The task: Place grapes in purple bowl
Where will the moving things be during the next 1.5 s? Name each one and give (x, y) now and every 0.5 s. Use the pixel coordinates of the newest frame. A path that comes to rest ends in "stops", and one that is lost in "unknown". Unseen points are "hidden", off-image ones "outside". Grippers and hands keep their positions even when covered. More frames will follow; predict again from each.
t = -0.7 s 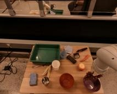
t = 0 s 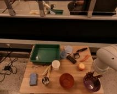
bunch of dark grapes: (93, 76) (91, 81) (91, 83) (91, 83)

